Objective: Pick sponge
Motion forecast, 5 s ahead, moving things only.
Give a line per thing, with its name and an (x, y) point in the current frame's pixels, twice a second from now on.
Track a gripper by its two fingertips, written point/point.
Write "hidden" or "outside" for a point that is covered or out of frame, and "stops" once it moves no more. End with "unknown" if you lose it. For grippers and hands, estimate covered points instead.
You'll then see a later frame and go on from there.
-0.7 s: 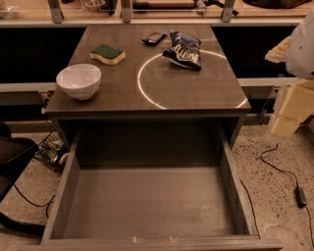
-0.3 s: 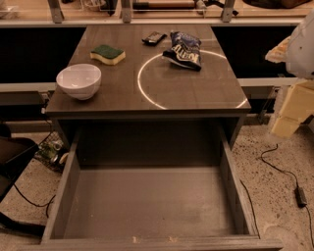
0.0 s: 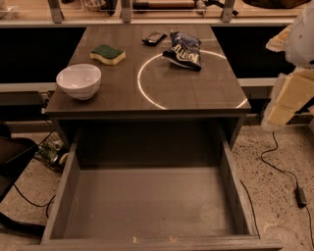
robot gripper: (266, 127)/(267, 47) (242, 100)/(258, 31) (216, 77)/(243, 18) (194, 61)/(230, 10) (185, 55)/(223, 7) (176, 50)/(217, 3) (159, 47)/(199, 5) (138, 47)/(175, 9) (117, 46)/(152, 12) (103, 55)/(137, 24) (95, 64)/(125, 34)

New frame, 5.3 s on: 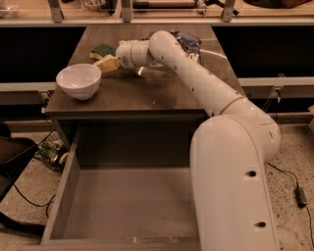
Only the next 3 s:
green and yellow sponge: (107, 54) (100, 54) (94, 57) (94, 57) (94, 57) (92, 52) (88, 35)
robot gripper: (93, 66)/(120, 42) (92, 67)/(109, 50) (90, 65)/(102, 53) (90, 65)/(102, 53) (90, 65)/(102, 53) (89, 60)/(101, 47) (88, 44)/(98, 29)

